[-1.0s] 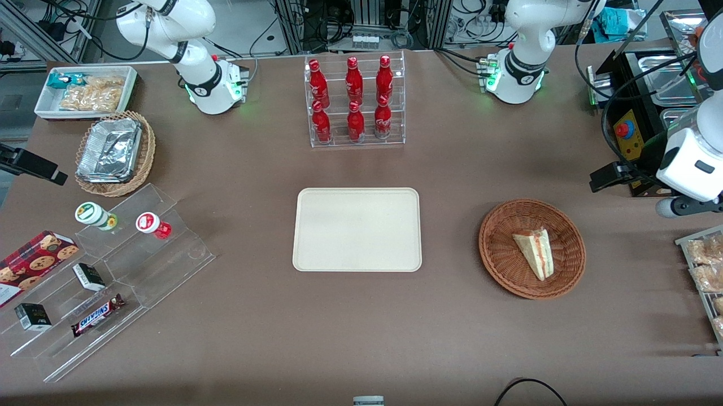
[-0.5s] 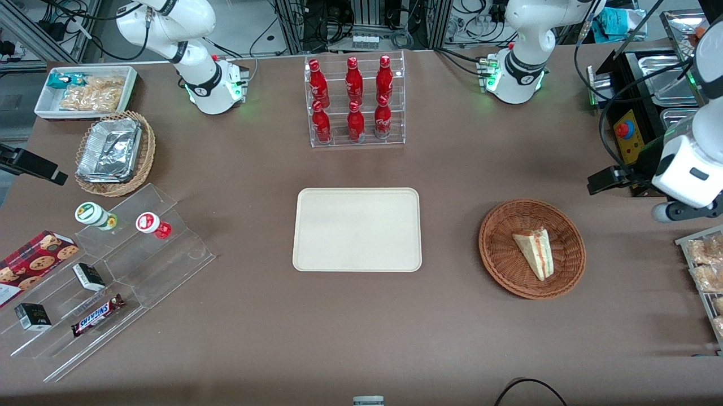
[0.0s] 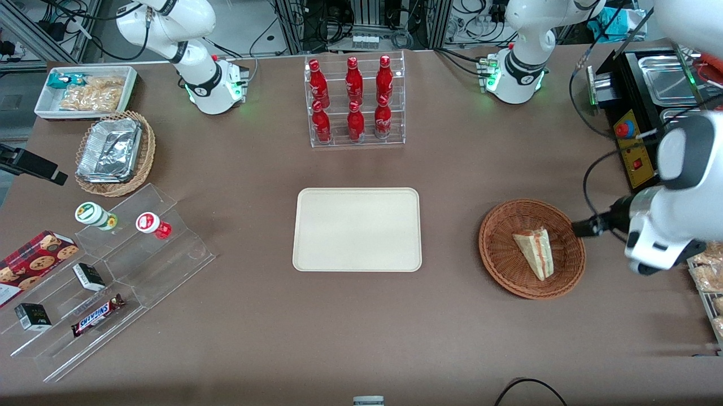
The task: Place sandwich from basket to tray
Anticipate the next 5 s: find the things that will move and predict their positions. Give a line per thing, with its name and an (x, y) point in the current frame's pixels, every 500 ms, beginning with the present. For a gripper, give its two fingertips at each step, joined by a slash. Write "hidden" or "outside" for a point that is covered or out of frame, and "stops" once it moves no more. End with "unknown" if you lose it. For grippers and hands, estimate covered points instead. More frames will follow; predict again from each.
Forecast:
wrapped triangular sandwich: (535, 251) (535, 251) (535, 251) (535, 251) (535, 251) (535, 252) (533, 252) (526, 261) (471, 255) (404, 238) (375, 229)
gripper: (576, 226)/(611, 210) (554, 260)/(581, 239) (547, 262)/(575, 243) (532, 263)/(559, 246) (528, 260)/(555, 243) (521, 259)/(548, 242) (528, 254)/(540, 246) (534, 261)/(539, 258) (467, 256)/(473, 254) (401, 230)/(408, 229) (360, 215)/(365, 214)

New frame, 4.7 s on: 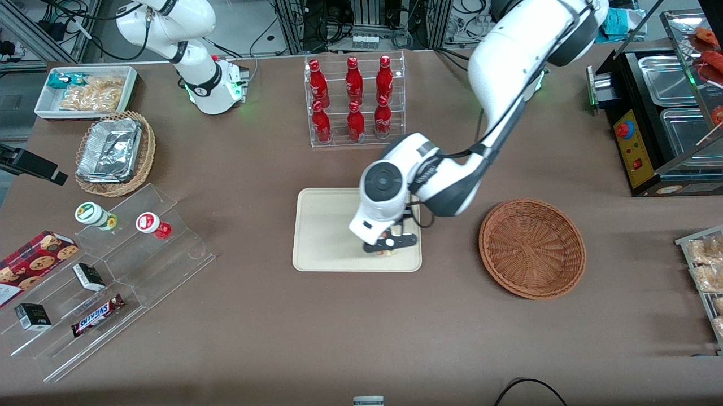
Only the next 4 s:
wrapped triangular sandwich: (383, 232) (371, 227) (358, 221) hidden hidden (355, 220) stops
gripper: (381, 224)/(387, 223) (354, 214)/(360, 213) (346, 217)/(367, 214) (355, 233)/(386, 225) (446, 246)/(482, 230) (555, 239)/(595, 225) (598, 200)/(645, 188) (597, 164)/(644, 152) (594, 157)/(640, 147)

